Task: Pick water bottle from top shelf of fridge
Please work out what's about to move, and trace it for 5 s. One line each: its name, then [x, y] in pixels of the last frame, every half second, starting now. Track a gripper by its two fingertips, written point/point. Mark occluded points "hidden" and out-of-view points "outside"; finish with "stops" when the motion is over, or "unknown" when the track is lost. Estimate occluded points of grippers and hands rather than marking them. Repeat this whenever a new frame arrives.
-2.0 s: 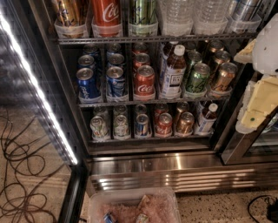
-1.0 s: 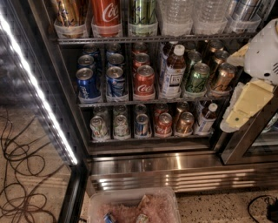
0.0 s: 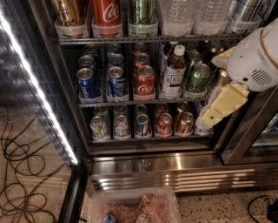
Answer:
robot gripper with yellow fingers: [200, 124]/[212, 61] [180, 116]/[204, 62] [166, 99]/[202, 51] [159, 86]/[200, 37] [151, 73]/[198, 22] [144, 61]/[202, 8] [141, 51]/[206, 1] [136, 45]/[202, 0] [125, 24]/[191, 0] [124, 19]/[190, 0] [127, 10]/[192, 0]

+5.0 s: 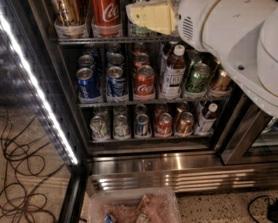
robot gripper with yellow fingers: [127, 10]/[192, 0] [135, 9]/[198, 0] [139, 10]/[201, 0] [142, 8]/[204, 0] [146, 6]/[207, 0] [150, 5]/[209, 0] [154, 6]/[211, 0] [157, 4]/[211, 0] [158, 2]/[210, 0] [157, 1]/[207, 0] [156, 0]/[204, 0]

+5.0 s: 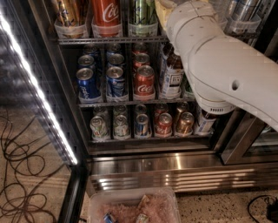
clear plastic water bottle: [178, 12] [178, 12] [178, 12] [178, 12] [178, 12] [178, 12] hidden hidden [179, 3] [175, 7] [172, 18]
robot gripper with yellow fingers: [156, 0]/[204, 0] [159, 0]/[203, 0] [159, 0]/[201, 0] [159, 0]/[198, 0] [159, 0]/[192, 0] [162, 0]/[191, 0] [164, 0]/[192, 0] [166, 0]/[194, 0] [168, 0]/[196, 0] [161, 0]/[192, 0] [156, 11]/[187, 8]

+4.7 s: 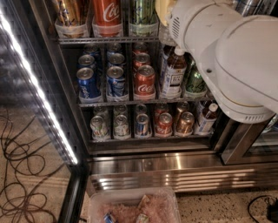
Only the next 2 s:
clear plastic water bottle: [173, 10] [171, 22] [172, 33] [174, 43] [175, 53]
robot gripper with yellow fingers: [158, 0]/[189, 0] [154, 17]/[187, 13] [155, 30]/[187, 25] [157, 41]/[190, 37] [160, 53]/[192, 48]

